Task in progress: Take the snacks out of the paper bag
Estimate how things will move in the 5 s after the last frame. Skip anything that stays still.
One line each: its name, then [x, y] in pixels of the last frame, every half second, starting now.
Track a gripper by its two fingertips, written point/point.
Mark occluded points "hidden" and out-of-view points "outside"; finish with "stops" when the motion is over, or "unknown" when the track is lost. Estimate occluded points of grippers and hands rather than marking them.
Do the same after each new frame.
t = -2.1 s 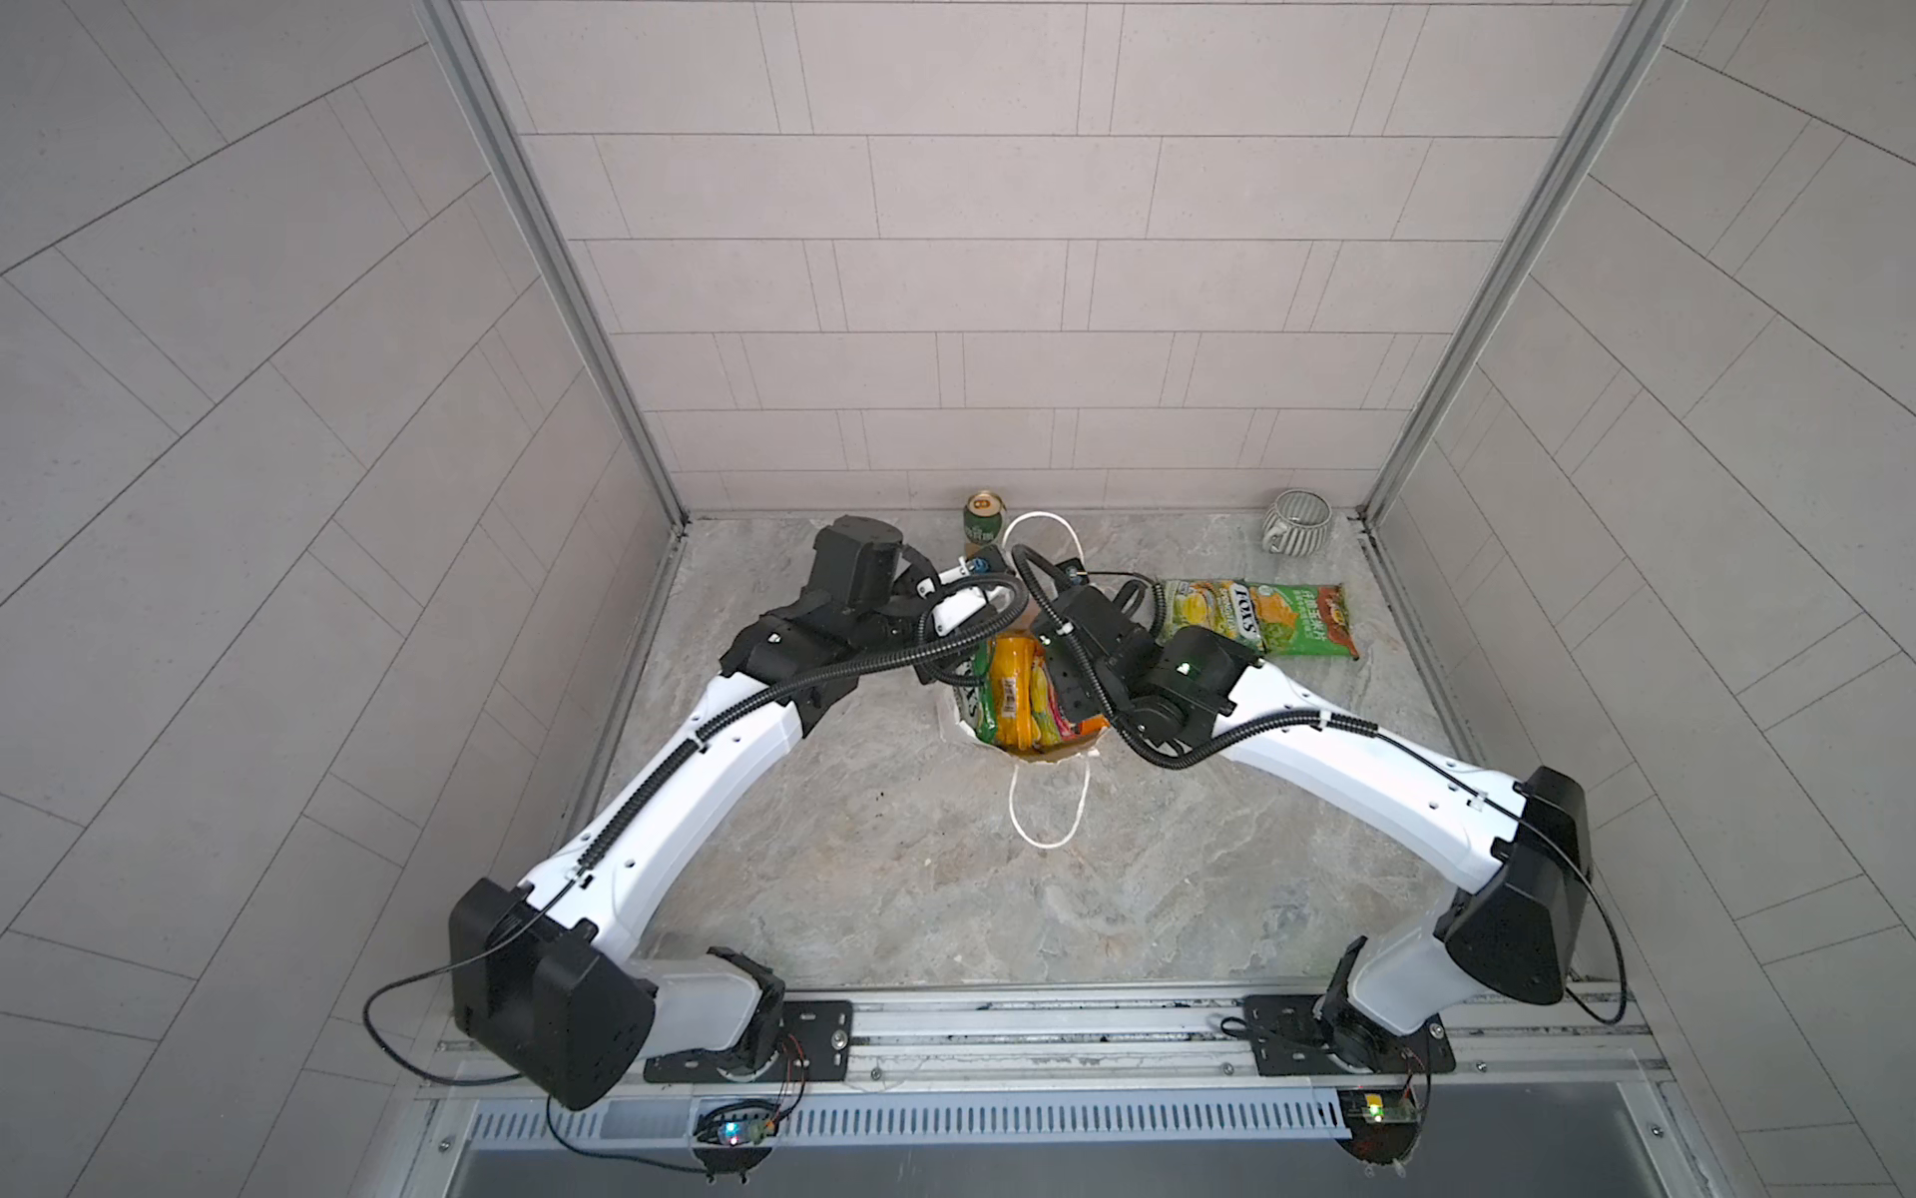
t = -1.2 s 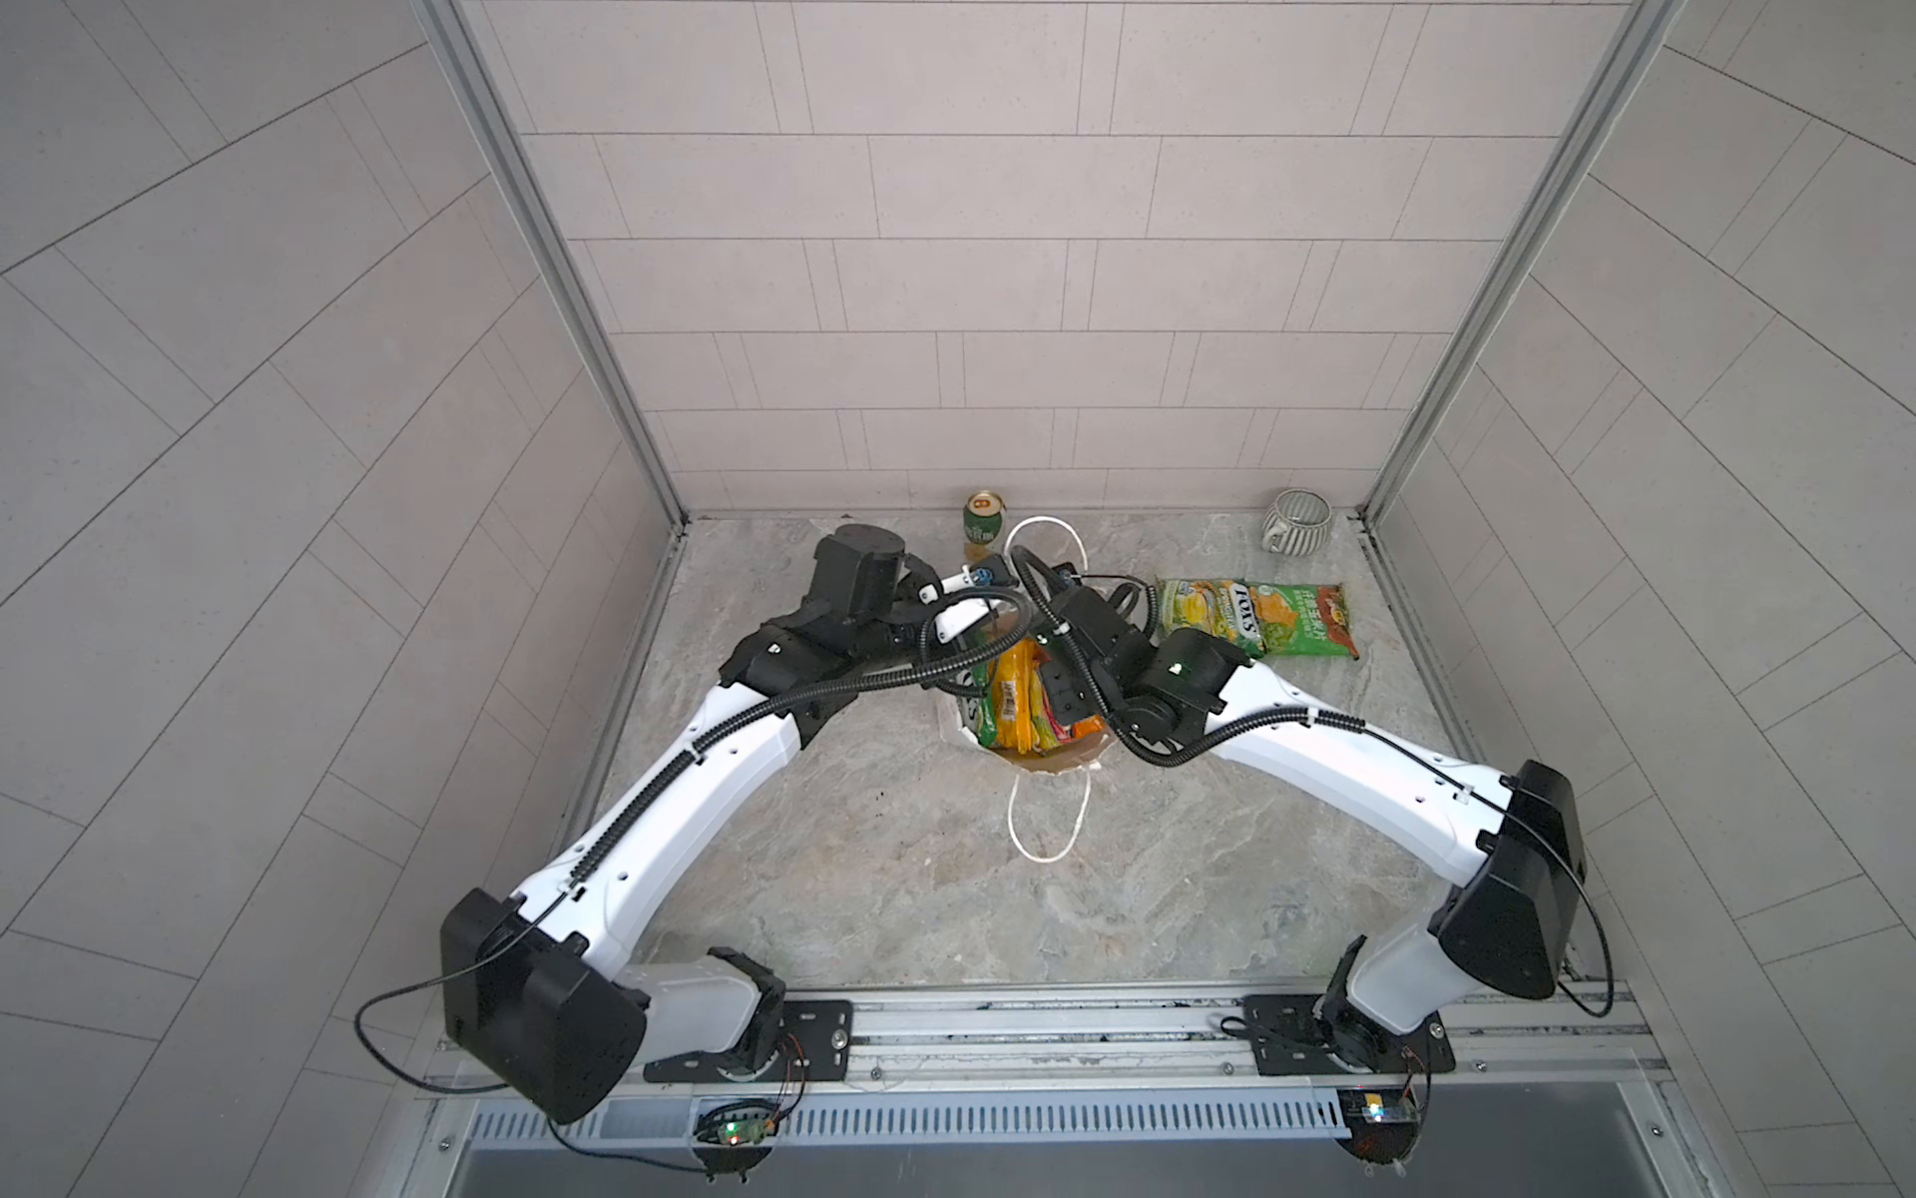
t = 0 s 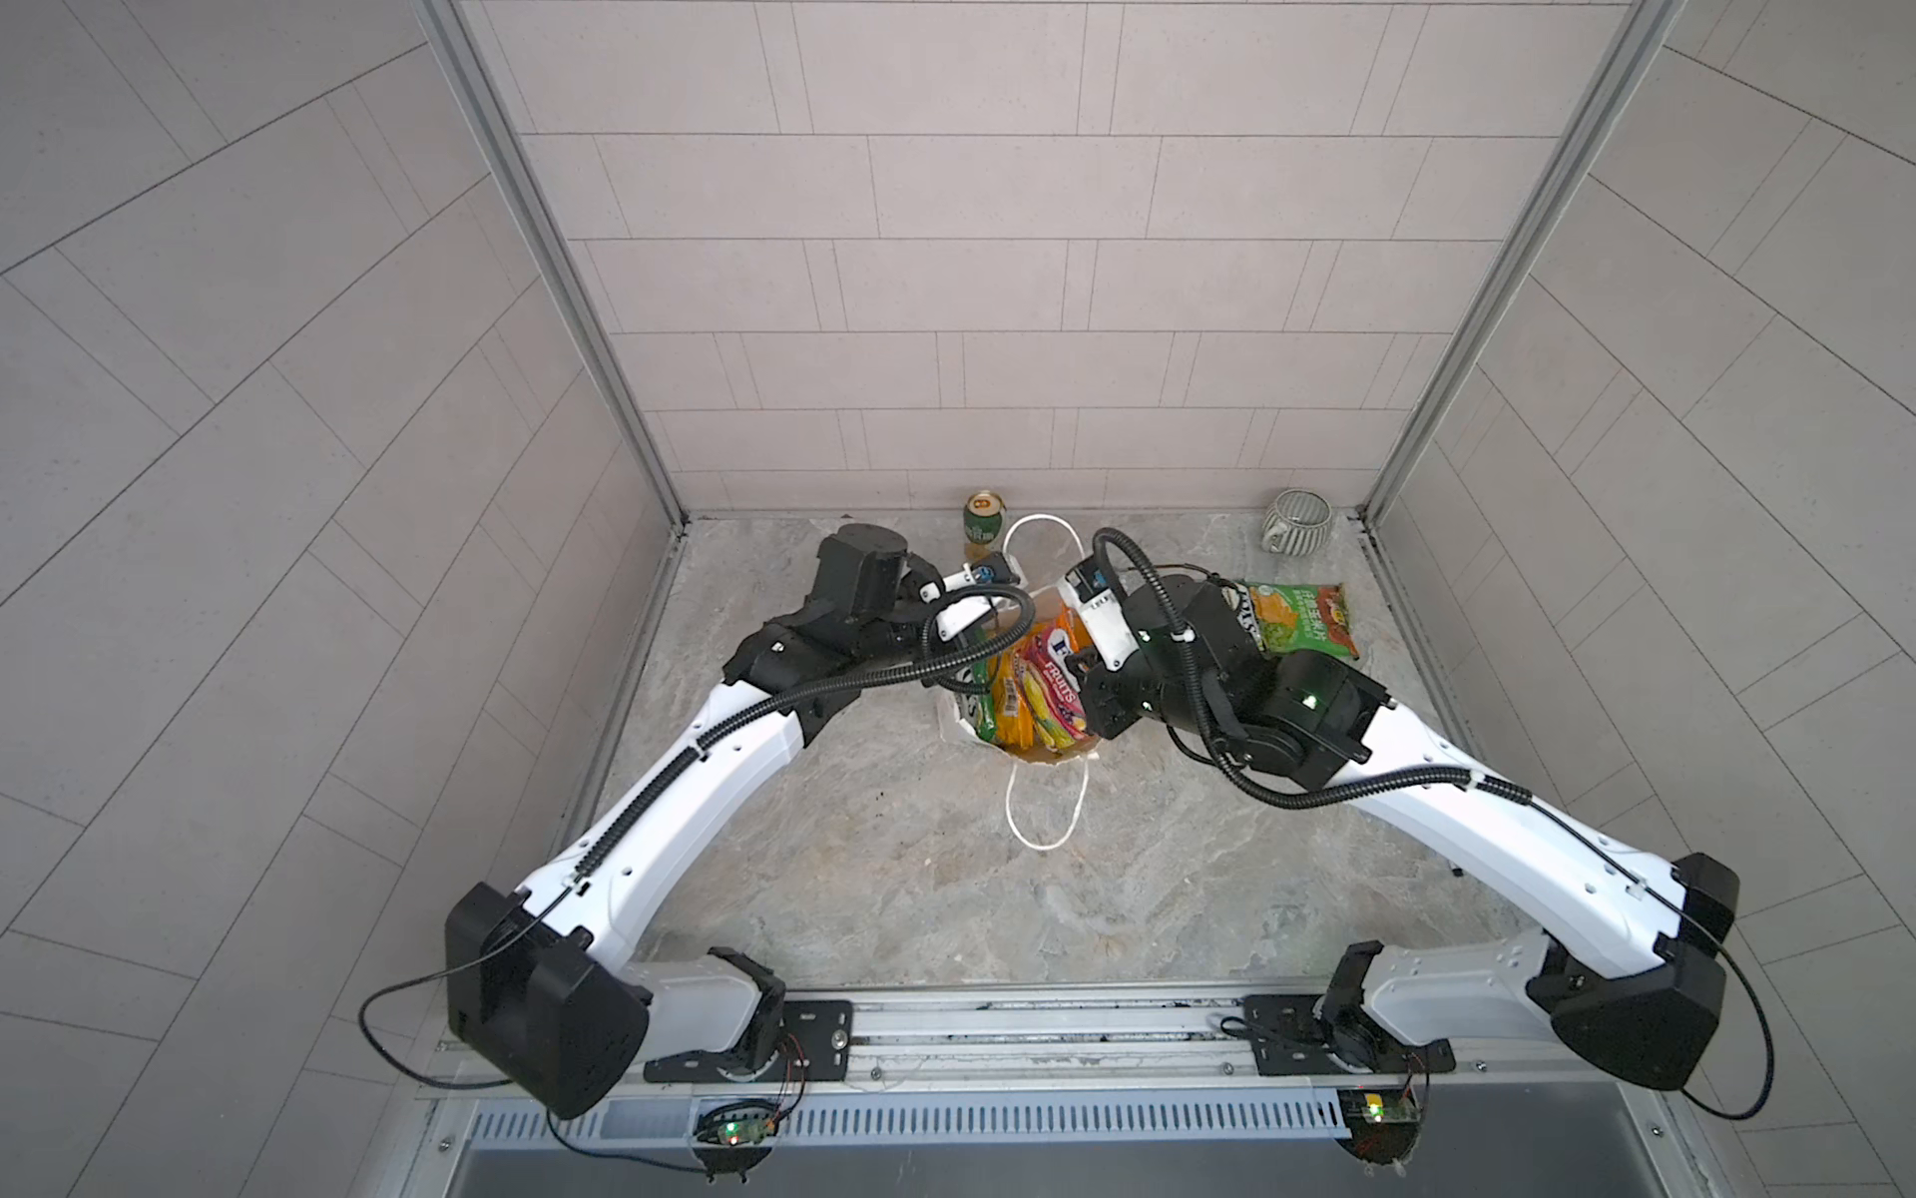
orange and pink Fox's candy packet: [1057, 677] [1071, 663] [1093, 650] [1151, 616] [1225, 605] [1247, 671] [1262, 706] [1276, 704] [1289, 710] [1310, 718] [1326, 725]
right gripper: [1069, 665]/[1075, 656] [1089, 652]/[1095, 645] [1111, 640]/[1117, 632] [1171, 605]/[1177, 598] [1241, 591]/[1247, 582] [1245, 644]/[1252, 635] [1247, 679]/[1256, 673] [1258, 677]/[1267, 671] [1264, 670]/[1273, 659] [1267, 652]/[1274, 629] [1269, 662]/[1279, 630]

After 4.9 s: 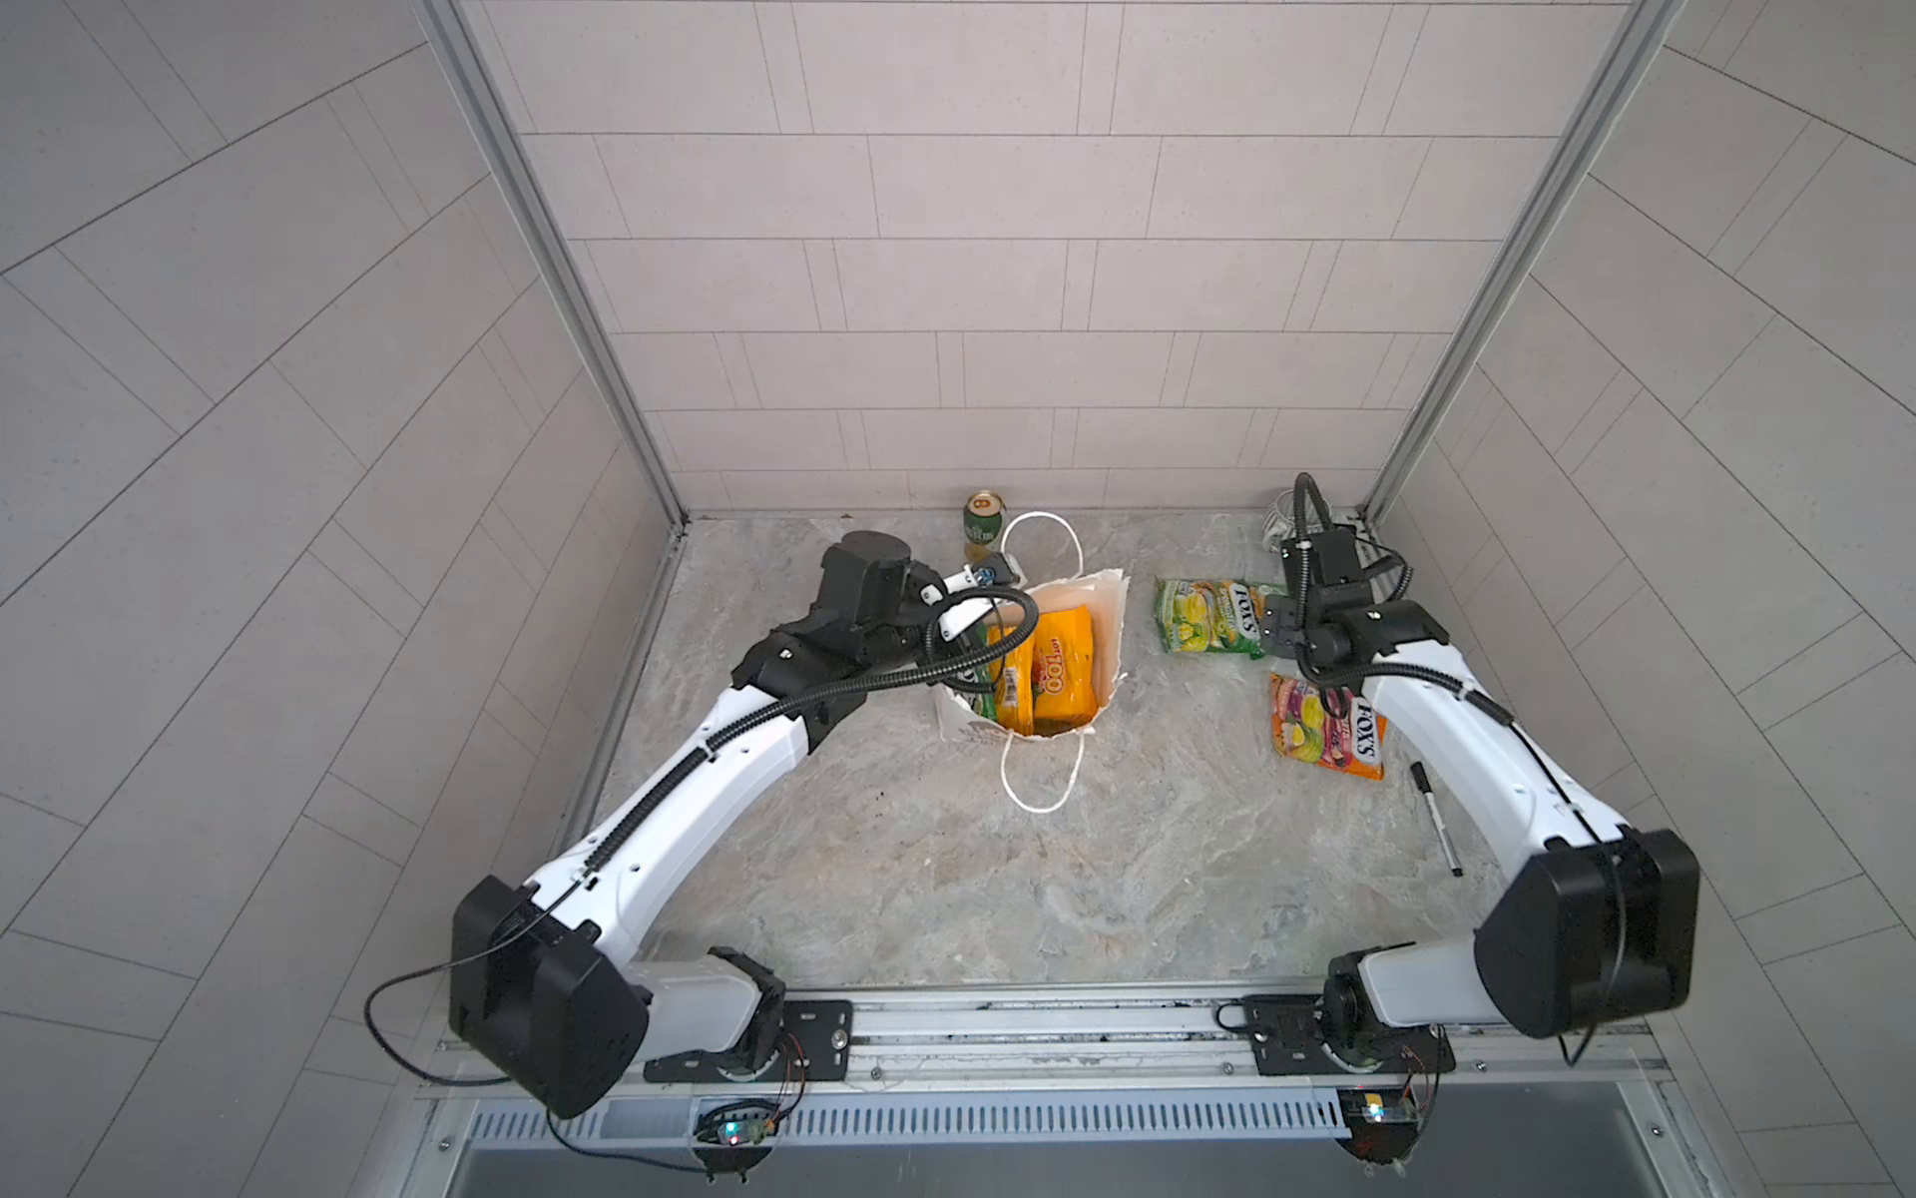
right gripper: [1269, 638]/[1275, 605] [1282, 716]/[1298, 689] [1312, 732]/[1325, 713] [1318, 721]/[1330, 708] [1320, 686]/[1332, 665] [1209, 707]/[1221, 680] [1215, 695]/[1227, 674] [1222, 686]/[1234, 663] [1233, 683]/[1245, 656] [1250, 739]/[1265, 713] [1242, 737]/[1257, 716]

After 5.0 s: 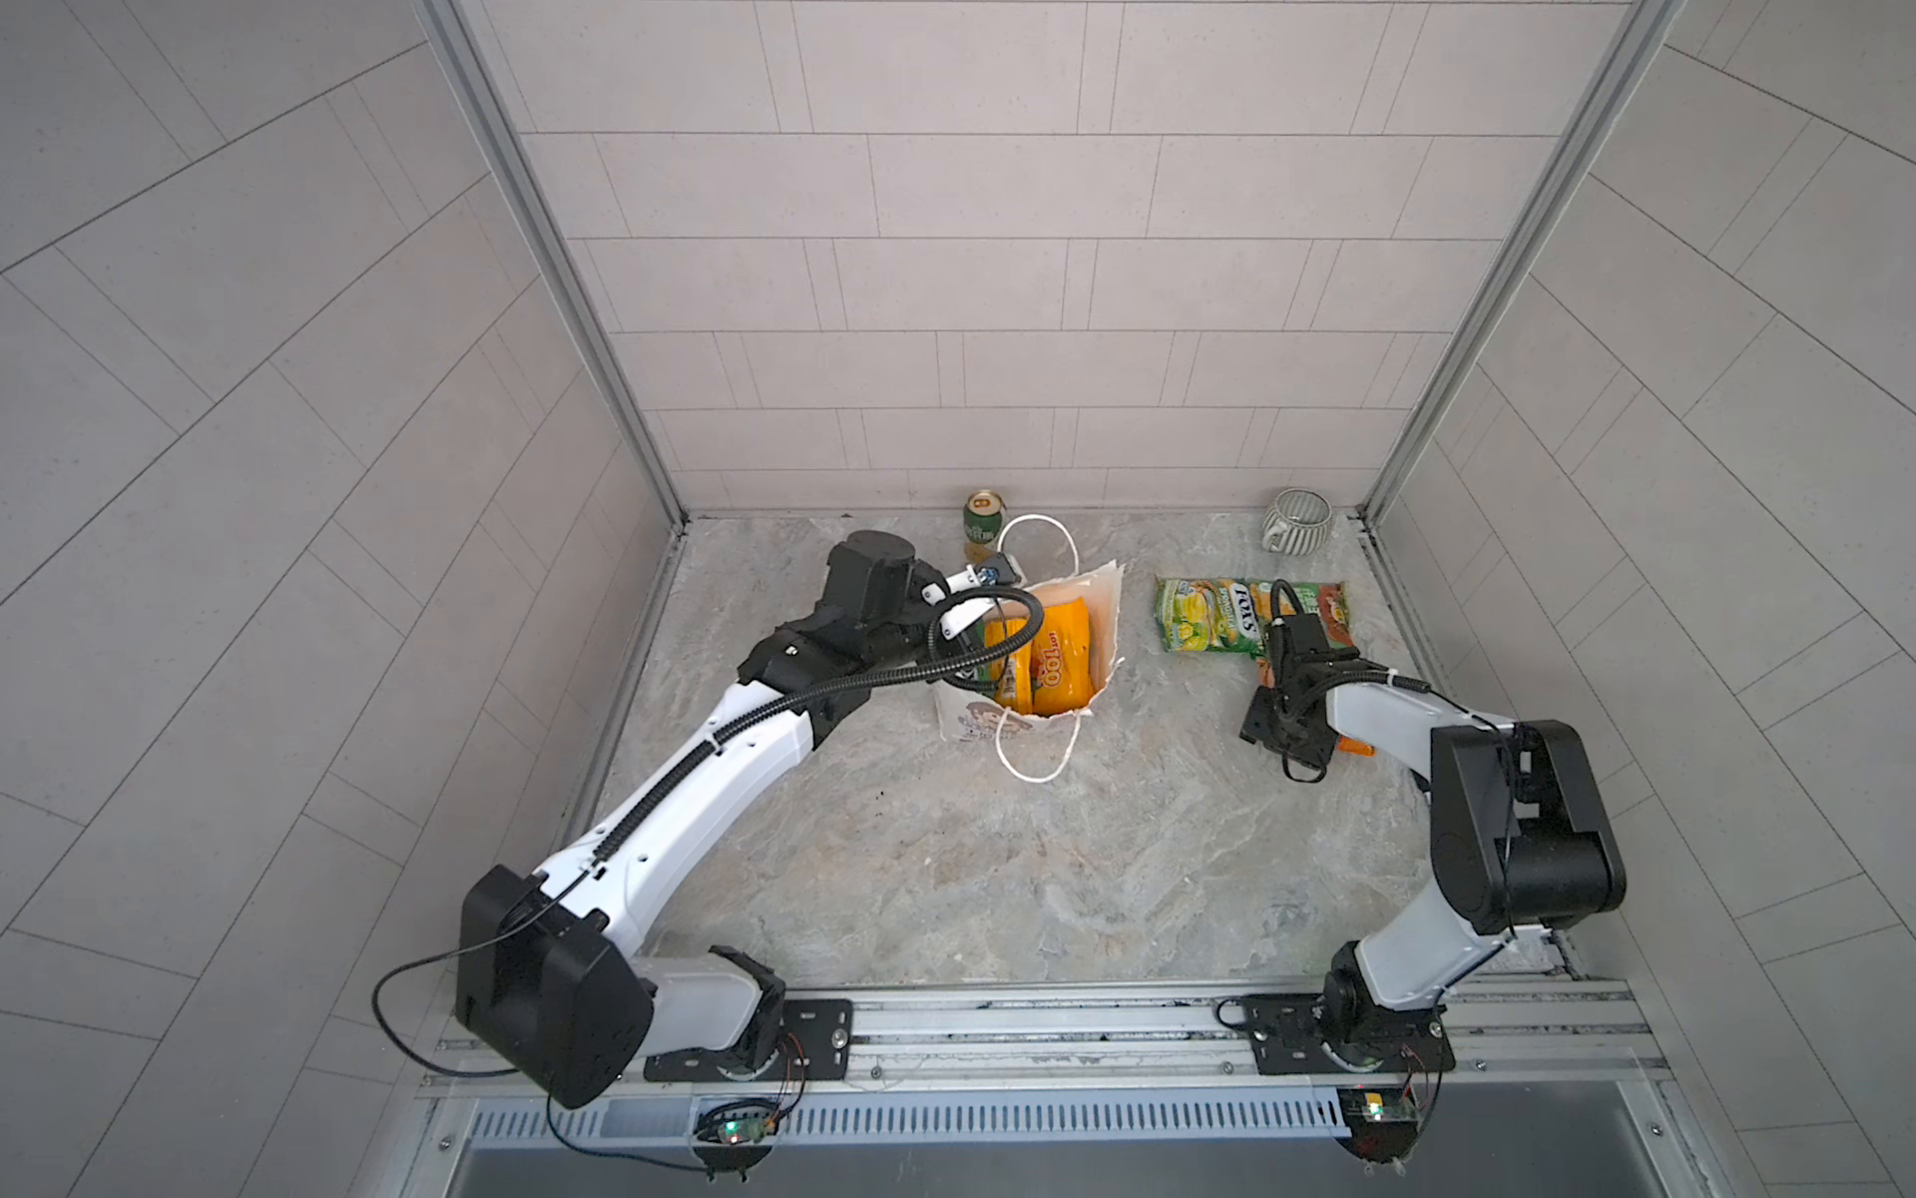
white paper bag: [1033, 647] [1033, 645] [1033, 644] [1033, 644] [1035, 649] [1042, 676] [1045, 711] [1046, 714] [1053, 709] stops
yellow mango snack pouch: [1015, 656] [1015, 654] [1015, 653] [1015, 653] [1015, 658] [1016, 685] [1021, 708] stops
right gripper: [1242, 737]/[1257, 716] [1249, 737]/[1262, 716] [1256, 736]/[1268, 715] [1270, 722]/[1283, 698] [1269, 688]/[1280, 658] [1157, 658]/[1154, 628] [1054, 709]/[1051, 679] [1037, 730]/[1037, 700] [1019, 735]/[1019, 706] stops

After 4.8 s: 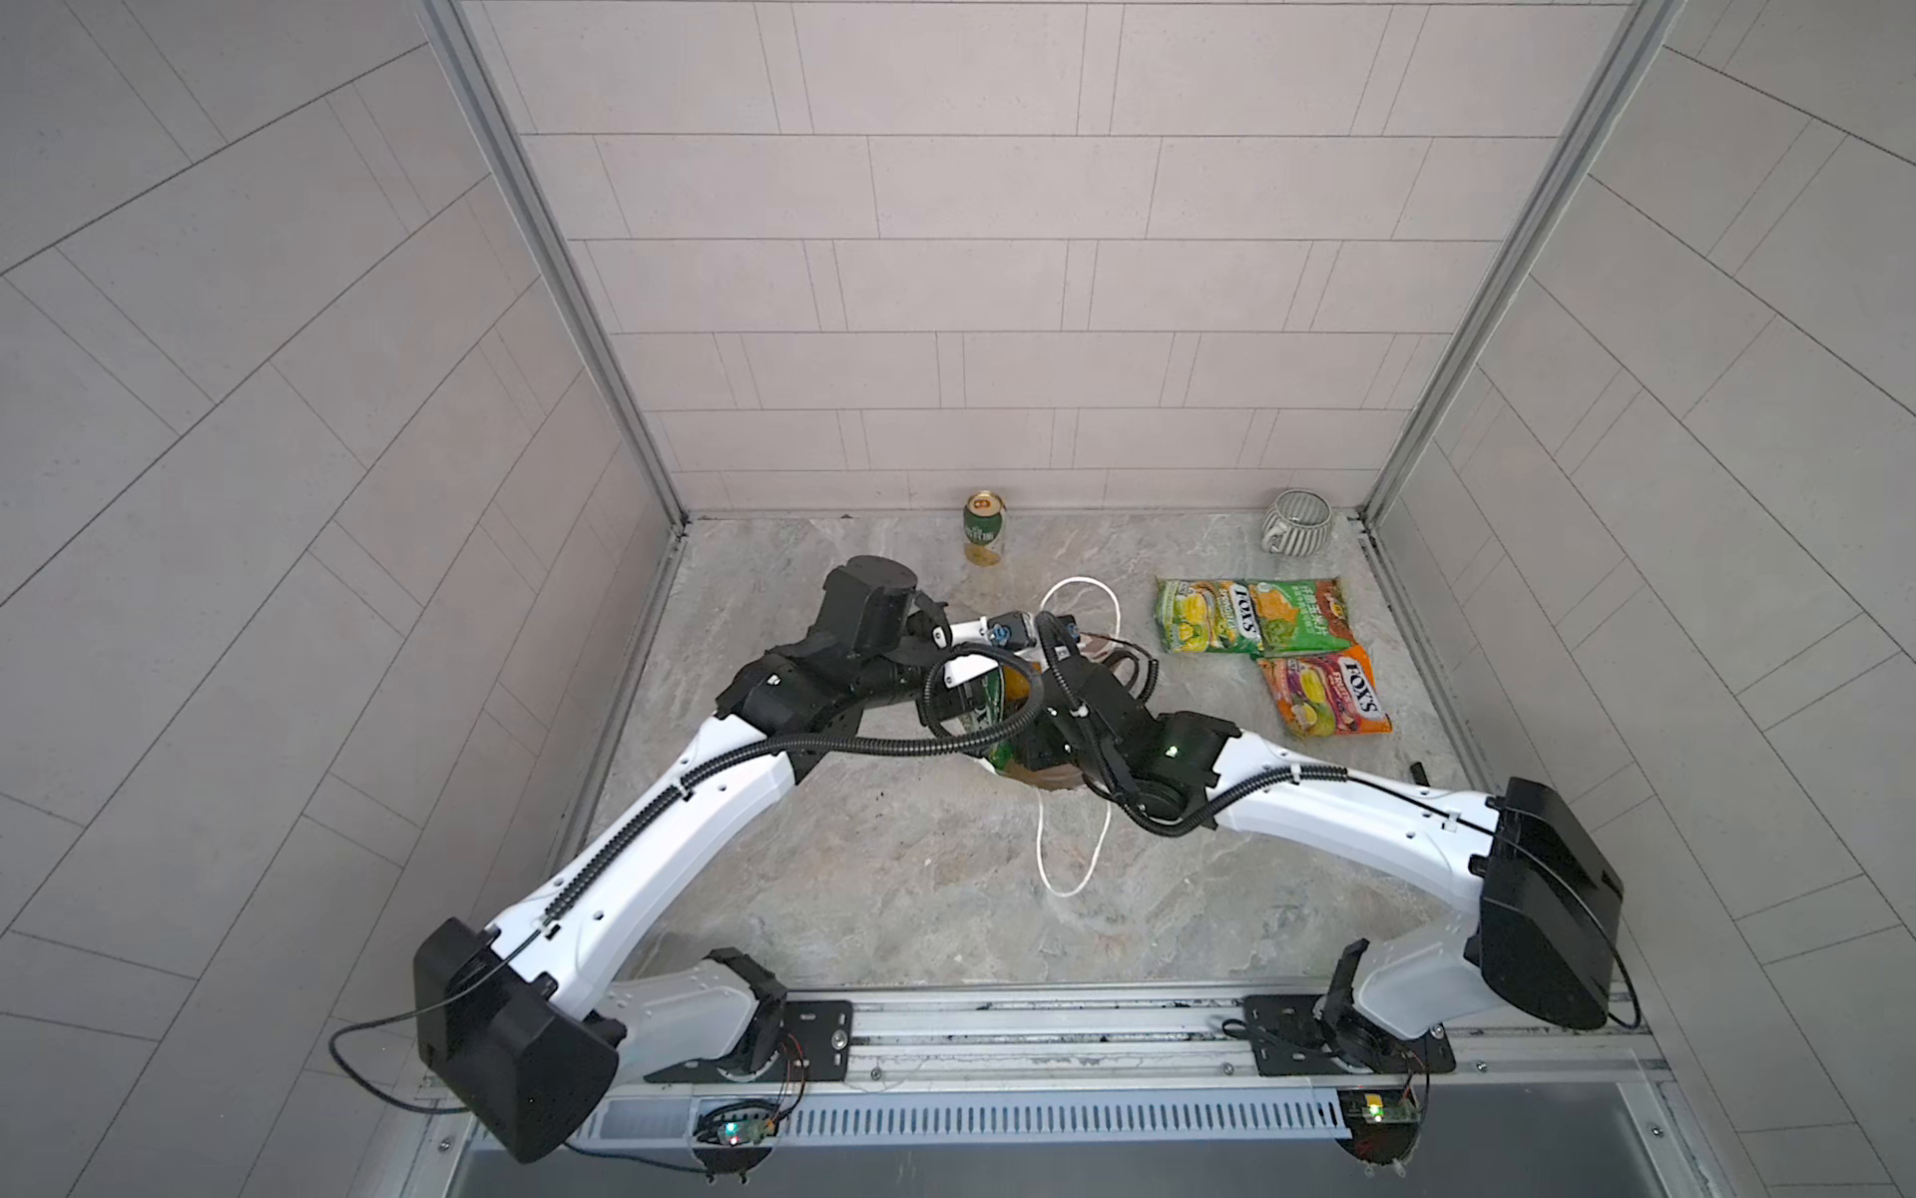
yellow mango snack pouch: [1024, 710] [1024, 712] [1024, 705] [1022, 704] [1019, 702] [1018, 699] [1021, 698] [1027, 694] [1033, 688] [1040, 678] [1057, 658]
right gripper: [1015, 743]/[1018, 713] [1012, 751]/[1013, 721] [1004, 762]/[1004, 732] [1014, 749]/[1014, 719] [1016, 735]/[1018, 707] [1011, 727]/[1016, 704] [1009, 722]/[1015, 710] [1013, 717]/[1019, 708] [1034, 693]/[1040, 684] [1047, 666]/[1053, 657] [1073, 633]/[1079, 624]

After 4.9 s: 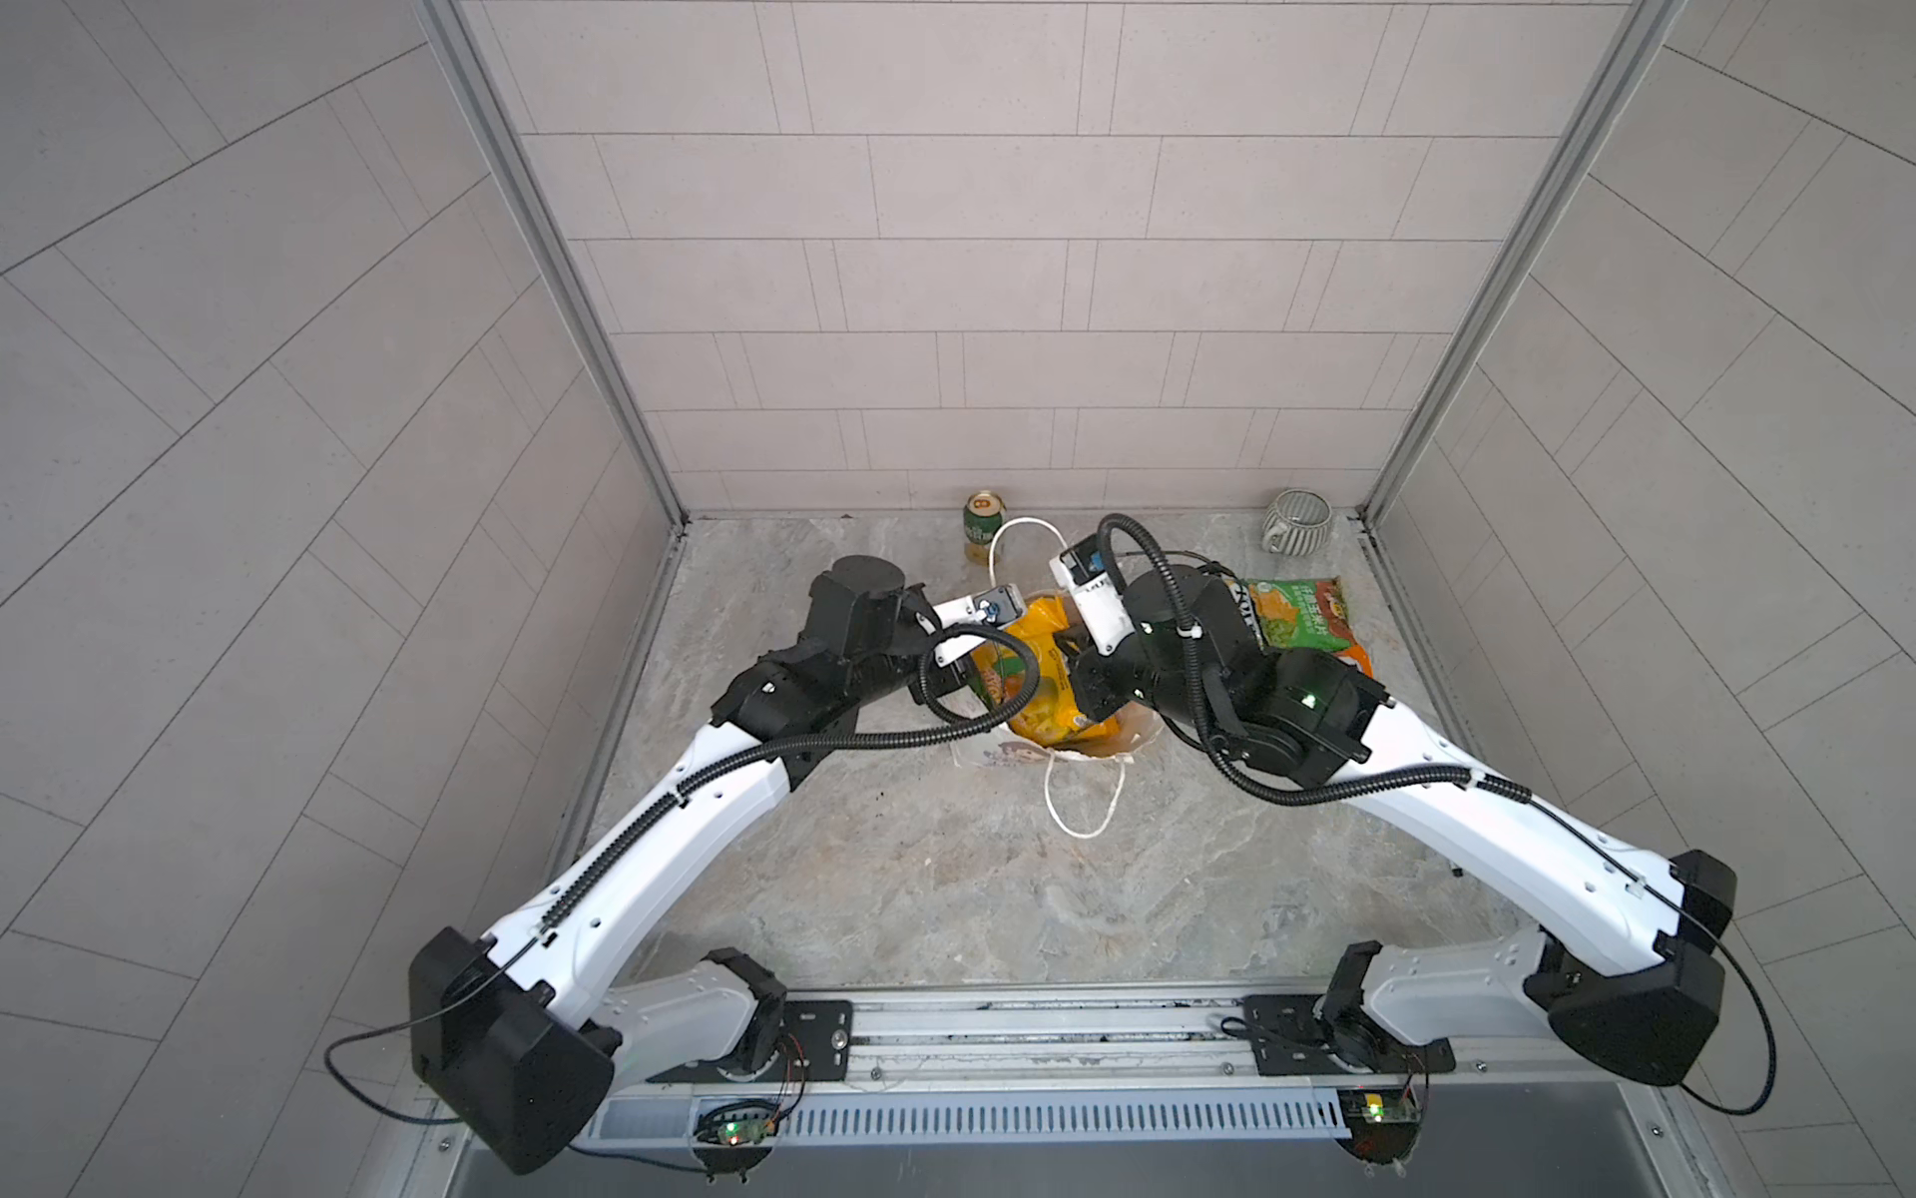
yellow mango snack pouch: [1045, 671] [1091, 622] [1138, 572] [1231, 577] [1238, 630] [1199, 674] [1187, 674] [1198, 680] [1208, 685] stops
right gripper: [1057, 647]/[1063, 638] [1118, 595]/[1124, 586] [1179, 543]/[1184, 534] [1271, 548]/[1277, 539] [1256, 604]/[1262, 595] [1203, 647]/[1209, 638] [1200, 649]/[1206, 640] [1224, 647]/[1230, 638] [1234, 640]/[1239, 631] [1234, 648]/[1241, 639] [1235, 656]/[1244, 642]

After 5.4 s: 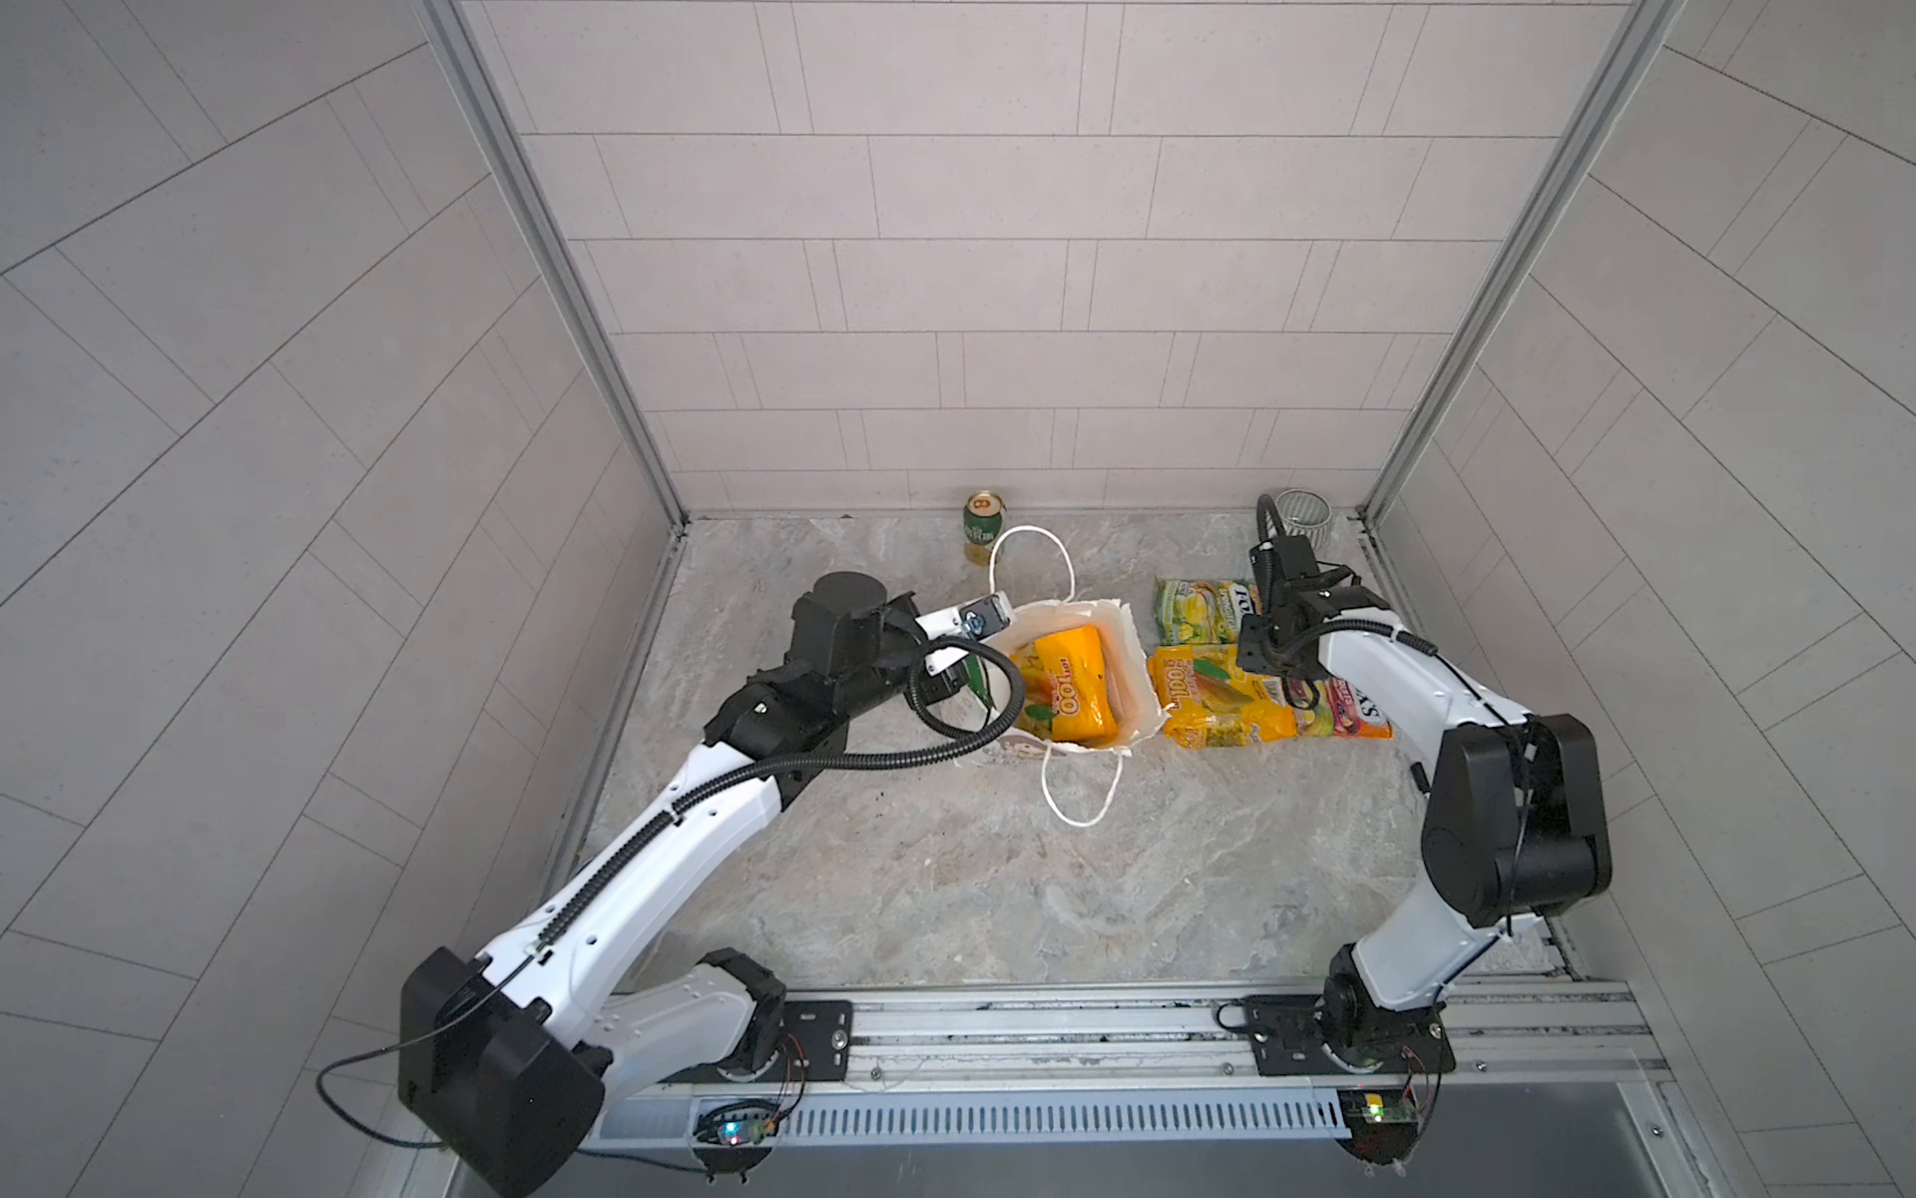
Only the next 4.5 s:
right gripper: [1239, 656]/[1248, 632] [1197, 674]/[1207, 641] [1176, 683]/[1183, 650] [1165, 680]/[1171, 647] [1170, 659]/[1179, 627] [1264, 660]/[1276, 632] [1318, 690]/[1333, 667] [1313, 704]/[1328, 685] [1310, 688]/[1326, 667] [1248, 653]/[1251, 626]

